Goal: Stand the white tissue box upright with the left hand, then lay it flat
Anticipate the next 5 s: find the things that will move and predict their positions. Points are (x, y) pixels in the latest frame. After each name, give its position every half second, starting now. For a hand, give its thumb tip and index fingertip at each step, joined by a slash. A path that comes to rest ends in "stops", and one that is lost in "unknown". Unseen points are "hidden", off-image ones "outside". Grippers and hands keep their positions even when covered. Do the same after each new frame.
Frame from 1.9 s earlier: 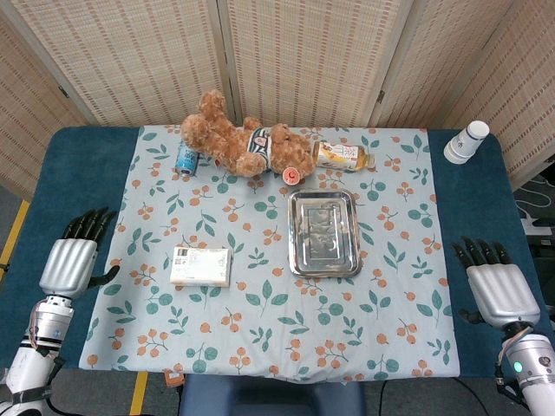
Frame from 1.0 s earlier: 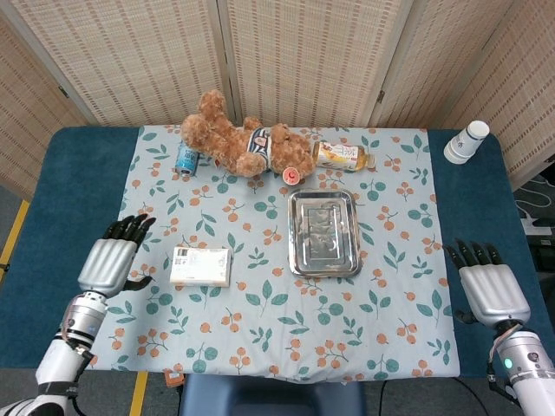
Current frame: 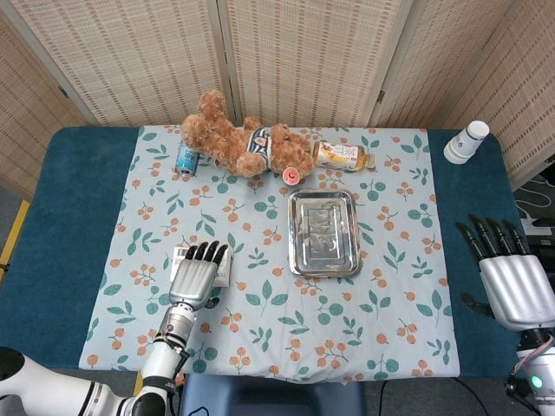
white tissue box: (201, 267) (201, 267) (201, 267) (201, 267) (201, 267) (204, 257) (224, 233) (225, 220) (210, 226) stops
left robot hand: (219, 299)/(227, 245) (219, 294)/(223, 242) (220, 292)/(223, 240) (225, 294)/(228, 243) (225, 289)/(231, 238) (224, 281)/(231, 234) (239, 251)/(232, 210) (237, 232)/(220, 198) (219, 231)/(201, 202) (219, 236)/(198, 199) (218, 235)/(190, 188)
right robot hand: (461, 296)/(457, 223) (462, 291)/(459, 218) (463, 287)/(461, 215) (467, 286)/(466, 213) (469, 284)/(468, 212) (468, 286)/(466, 214) (466, 288)/(462, 217) stops

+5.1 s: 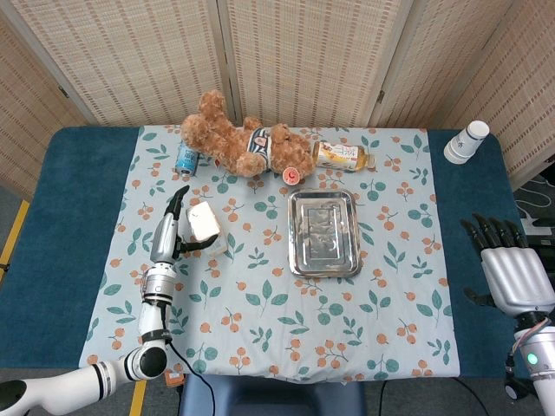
white tissue box: (208, 229) (208, 229) (208, 229) (208, 229) (208, 229) (208, 229) (208, 229) (208, 229) (208, 229) (207, 229) (227, 218)
left robot hand: (218, 235)/(189, 185) (214, 238)/(195, 180) (205, 263)/(204, 205) (213, 251)/(210, 192) (220, 248)/(217, 191) (222, 247)/(219, 193) (218, 242)/(215, 189) (215, 240)/(211, 189) (212, 237)/(206, 188) (212, 236)/(206, 194) (226, 232)/(220, 185)
right robot hand: (464, 290)/(460, 220) (467, 287)/(465, 217) (470, 283)/(470, 212) (473, 282)/(474, 211) (473, 283)/(473, 211) (474, 282)/(475, 211) (472, 283)/(471, 213) stops

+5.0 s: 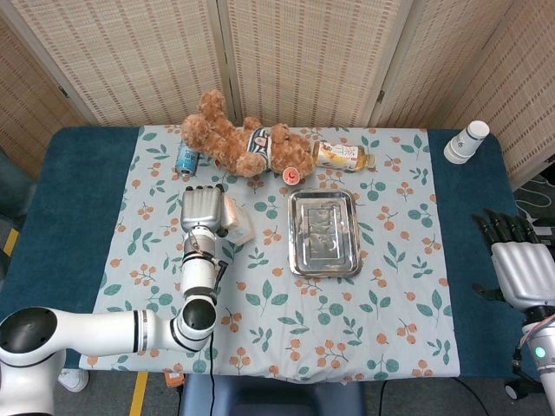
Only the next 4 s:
white tissue box: (227, 218) (246, 194) (212, 206) (204, 224) (203, 232) (201, 238) (199, 239) (197, 240) (193, 241)
left robot hand: (226, 232)/(220, 185) (233, 213)/(225, 170) (201, 226)/(187, 187) (194, 242)/(183, 205) (193, 250)/(184, 213) (191, 255)/(182, 219) (189, 257)/(178, 219) (188, 256)/(168, 207) (189, 252)/(168, 201)

